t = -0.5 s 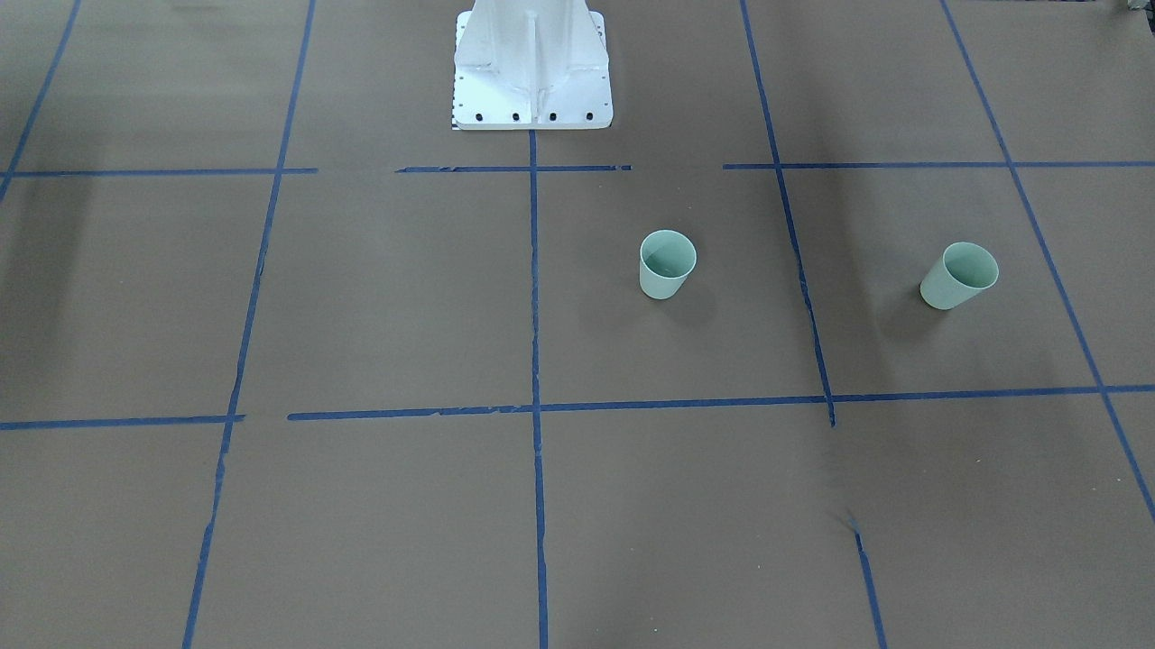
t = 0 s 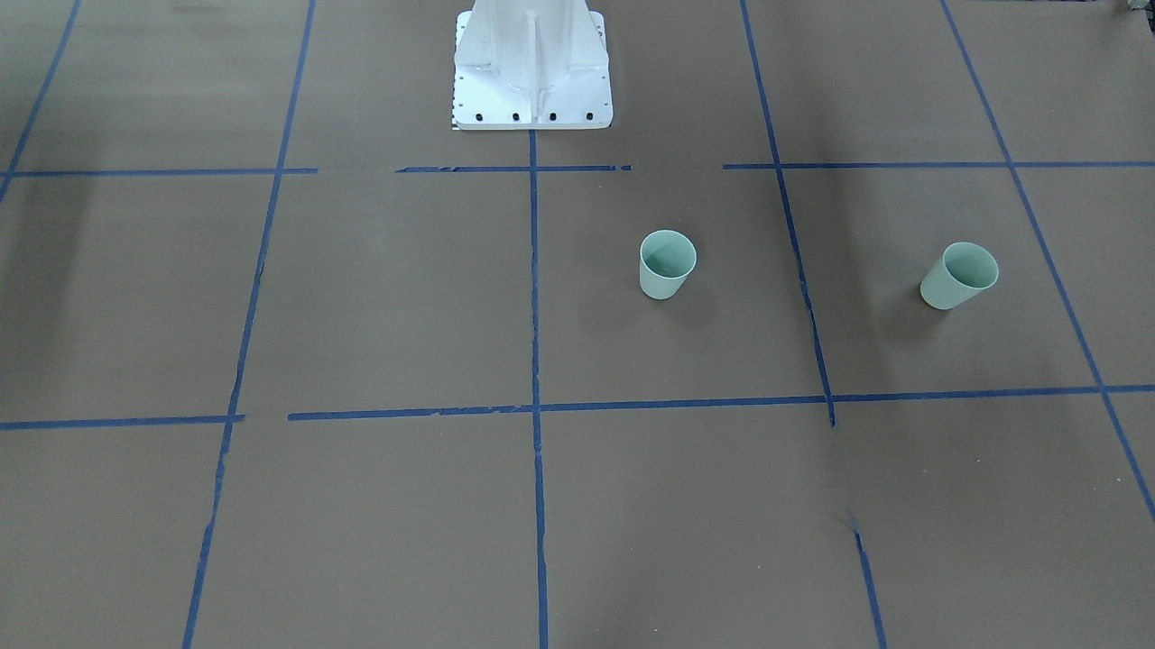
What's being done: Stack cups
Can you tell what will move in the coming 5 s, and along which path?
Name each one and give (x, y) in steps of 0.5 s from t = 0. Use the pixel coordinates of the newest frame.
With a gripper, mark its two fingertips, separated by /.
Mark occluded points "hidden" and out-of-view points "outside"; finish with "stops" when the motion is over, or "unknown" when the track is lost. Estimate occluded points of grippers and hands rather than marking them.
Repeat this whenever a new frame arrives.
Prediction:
mint green cup: (958, 276) (958, 276) (958, 276) (958, 276) (958, 276) (957, 274) (952, 265) (915, 253) (820, 246) (724, 240) (682, 242)
black robot gripper: outside outside outside (1024, 263)/(1035, 256) (999, 268)/(1011, 261) (978, 270)/(991, 264) (979, 259)/(989, 255) (947, 243)/(956, 239) (849, 235)/(857, 230) (751, 227)/(758, 222) (706, 226)/(713, 219)

